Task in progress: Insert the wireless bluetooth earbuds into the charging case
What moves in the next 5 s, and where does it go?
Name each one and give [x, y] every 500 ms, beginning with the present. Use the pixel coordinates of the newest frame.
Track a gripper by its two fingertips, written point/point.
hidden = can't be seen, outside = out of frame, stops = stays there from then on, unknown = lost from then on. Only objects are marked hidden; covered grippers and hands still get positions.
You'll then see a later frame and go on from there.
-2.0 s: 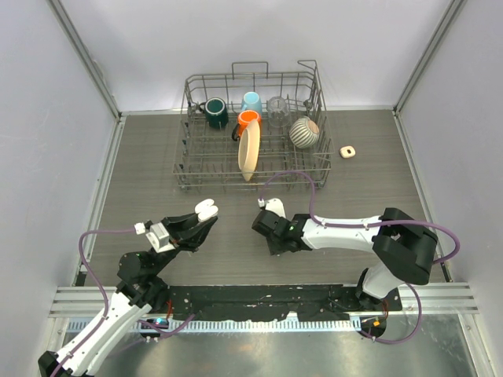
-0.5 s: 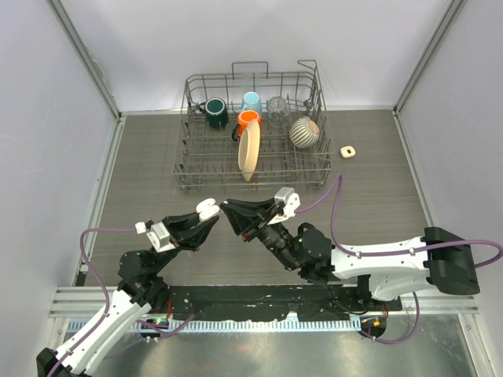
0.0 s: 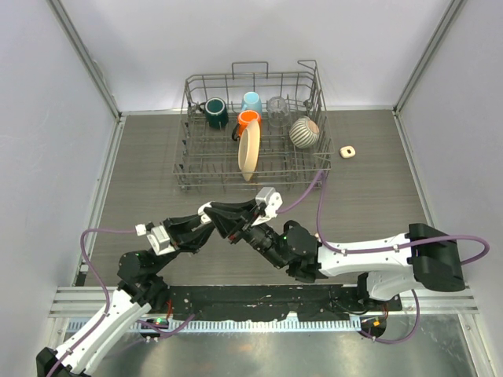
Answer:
white charging case: [207, 211] [207, 210] [207, 210] [206, 209] [204, 209] [204, 209] [205, 209] [204, 208] [204, 207] [210, 204] [216, 206]
robot's left gripper: [214, 211]/[219, 218] [214, 211]/[219, 218] [215, 211]/[219, 218] [212, 210]/[217, 217] [211, 209]/[215, 216] [211, 210]/[216, 217] [210, 210]/[215, 217] [209, 210]/[214, 217] [208, 206]/[213, 213] [215, 196]/[221, 202] [219, 206]/[224, 214]
robot's right gripper: [205, 208]/[210, 203] [201, 211]/[206, 207] [201, 211]/[205, 207] [200, 211]/[205, 207] [200, 213]/[205, 208] [200, 211]/[204, 207] [201, 212]/[211, 202] [198, 216]/[213, 202] [202, 203]/[221, 189] [236, 150]/[265, 150] [279, 170]/[302, 173]

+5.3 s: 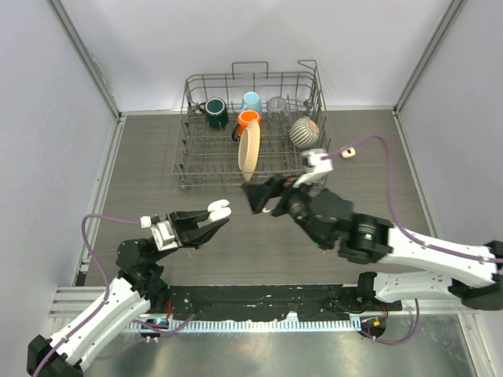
white charging case: [219, 210] [221, 208] [222, 206] [226, 213] [232, 226] [237, 236] stops
robot's left gripper: [224, 210]/[228, 218] [231, 210]/[234, 218] [229, 208]/[232, 216] [227, 215]/[232, 218] [232, 237]/[236, 236] [239, 239]/[243, 239] [227, 236]/[236, 236] [211, 230]/[223, 230] [201, 209]/[222, 213] [199, 189]/[224, 195] [194, 186]/[219, 189]
robot's right gripper: [242, 186]/[269, 181] [219, 199]/[246, 187] [220, 209]/[245, 193] [294, 177]/[321, 179] [295, 177]/[322, 181] [302, 176]/[330, 182] [316, 175]/[344, 183] [326, 180]/[354, 189] [352, 172]/[381, 188] [385, 140]/[403, 161] [358, 132]/[370, 152]

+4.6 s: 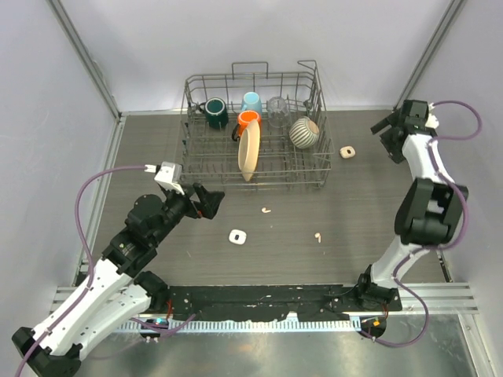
beige charging case: [347, 152] [347, 152] [347, 152] [347, 152] [347, 152] [347, 152] [347, 152] [347, 152] [350, 162] [366, 169] [369, 171]
robot's left gripper: [197, 186]/[222, 191] [194, 187]/[220, 189] [191, 187]/[218, 187] [187, 185]/[214, 186] [185, 185]/[212, 185] [184, 186]/[211, 185] [184, 186]/[211, 186] [184, 186]/[211, 186] [186, 186]/[212, 185] [191, 186]/[213, 189] [200, 176]/[221, 180]
robot's right gripper: [374, 134]/[389, 155] [358, 131]/[368, 151] [343, 135]/[354, 151] [345, 143]/[356, 158] [344, 140]/[355, 154] [344, 141]/[355, 154] [344, 148]/[353, 158] [343, 148]/[353, 159] [346, 153]/[354, 162] [375, 157]/[381, 171] [377, 154]/[380, 168]

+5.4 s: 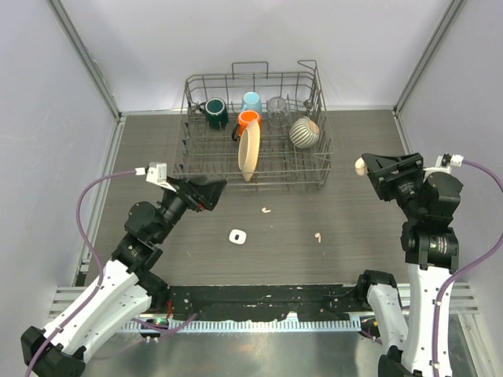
beige charging case: [362, 166] [351, 177] [327, 179] [314, 178] [284, 193] [261, 202] [253, 197] [249, 199] [247, 199] [244, 199] [234, 207]
robot's left gripper: [204, 176]/[223, 179] [192, 182]/[211, 181] [196, 183]/[215, 181] [201, 184]/[219, 186] [202, 188]/[220, 193] [225, 194]/[240, 205] [242, 198]/[256, 212] [249, 197]/[262, 208] [251, 195]/[261, 203] [251, 196]/[255, 200] [237, 208]/[241, 214]
robot's right gripper: [364, 156]/[367, 168] [353, 166]/[356, 178] [329, 168]/[334, 178] [316, 166]/[321, 177] [285, 181]/[291, 191] [260, 193]/[266, 203] [254, 188]/[258, 198] [251, 190]/[255, 200] [249, 191]/[253, 201] [249, 190]/[255, 203] [265, 182]/[275, 194]

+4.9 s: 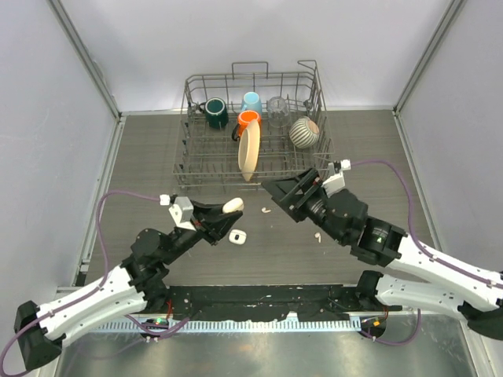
beige charging case: [233, 206] [239, 213] [244, 216] [244, 215] [243, 214] [240, 216] [238, 216] [238, 214] [237, 212] stops
robot's left gripper: [237, 205]/[241, 210] [244, 217]/[247, 224] [246, 215]/[250, 222] [247, 214]/[250, 220] [247, 211]/[250, 217] [242, 217]/[245, 223] [240, 211]/[245, 221] [238, 211]/[242, 220] stops
robot's right gripper: [263, 183]/[273, 196] [244, 206]/[255, 216] [245, 212]/[251, 220] [244, 211]/[247, 219] [245, 210]/[246, 217] [243, 214]/[244, 222] [242, 209]/[243, 217] [242, 208]/[242, 216] [241, 207]/[241, 216] [240, 207]/[239, 215] [247, 203]/[253, 207]

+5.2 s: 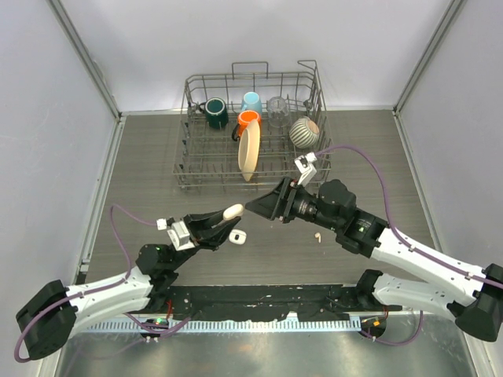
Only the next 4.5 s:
beige charging case: [233, 211] [233, 213] [233, 215] [233, 216] [234, 220] [236, 221] [234, 217] [230, 214] [228, 216] [228, 219]
robot's left gripper: [234, 209]/[239, 216] [234, 210]/[238, 218] [235, 212]/[239, 220] [236, 215]/[240, 223] [240, 222]/[243, 230] [240, 223]/[244, 231] [237, 217]/[241, 225] [233, 213]/[238, 221] [232, 217]/[236, 225] [231, 219]/[235, 227]
robot's right gripper: [246, 206]/[256, 207] [240, 223]/[253, 220] [241, 220]/[252, 217] [238, 220]/[249, 218] [237, 217]/[248, 216] [238, 216]/[248, 216] [242, 214]/[251, 213] [278, 204]/[295, 207] [311, 210]/[335, 220] [316, 230]/[334, 234]

